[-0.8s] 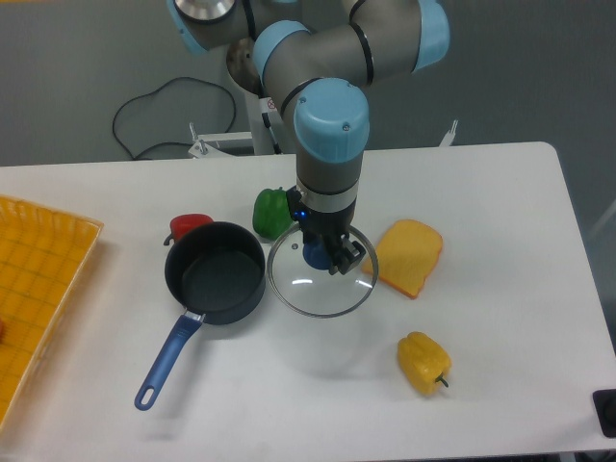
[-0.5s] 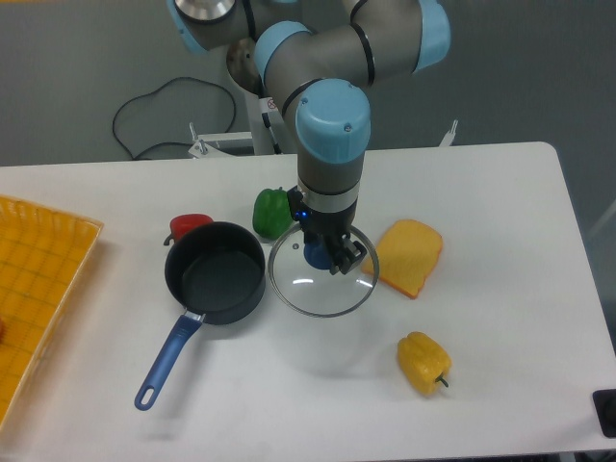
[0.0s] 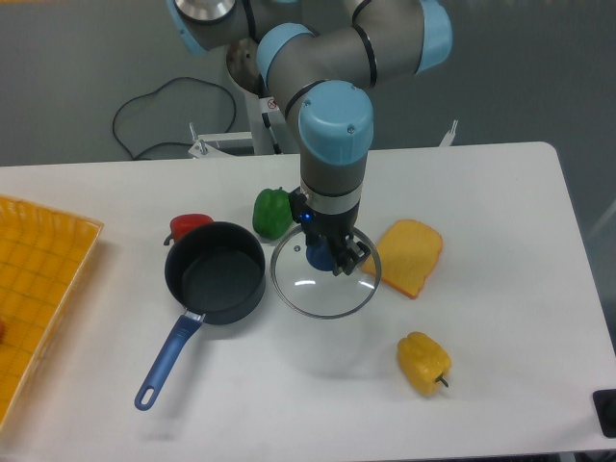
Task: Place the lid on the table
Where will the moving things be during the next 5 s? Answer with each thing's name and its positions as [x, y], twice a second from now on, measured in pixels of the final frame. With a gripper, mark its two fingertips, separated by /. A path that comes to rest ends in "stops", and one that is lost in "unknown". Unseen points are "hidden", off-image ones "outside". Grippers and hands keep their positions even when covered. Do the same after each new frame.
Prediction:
glass lid with blue knob: [326, 270] [329, 277] [332, 294] [329, 305] [325, 311] [321, 314] [316, 317] [313, 320] [311, 322] stops
gripper: [335, 268]/[315, 247] [339, 274]/[317, 255] [347, 294]/[323, 278] [341, 301]/[316, 285] [337, 308]/[313, 292] [333, 313]/[309, 296] [327, 316]/[304, 299] [324, 320]/[301, 302] [322, 323]/[299, 305] stops

